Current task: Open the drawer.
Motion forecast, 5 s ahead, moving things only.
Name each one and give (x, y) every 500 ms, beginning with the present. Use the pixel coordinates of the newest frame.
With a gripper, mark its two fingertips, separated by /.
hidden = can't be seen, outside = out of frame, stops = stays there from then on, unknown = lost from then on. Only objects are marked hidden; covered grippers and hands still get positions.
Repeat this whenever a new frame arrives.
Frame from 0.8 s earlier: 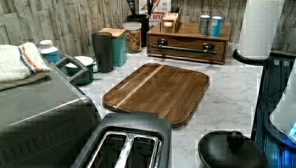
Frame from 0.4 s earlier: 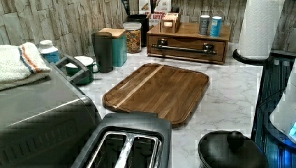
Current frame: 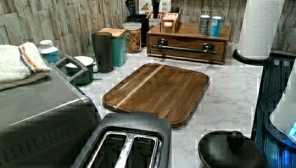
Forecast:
robot gripper: (134, 18)/(155, 18) (148, 28)/(160, 25) (161, 40)/(169, 32) (168, 40)/(175, 32) (166, 45)/(173, 36) (169, 50)/(175, 40) (171, 54)/(177, 45) (173, 59)/(179, 49) (175, 64)/(180, 54) (176, 65)/(181, 55) (176, 68)/(181, 58)

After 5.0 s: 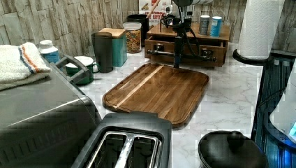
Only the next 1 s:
wooden drawer with metal handle: (186, 49) (184, 53) (183, 56)
robot gripper: (176, 68)/(181, 58) (173, 73)/(178, 62) (169, 78)/(175, 67)

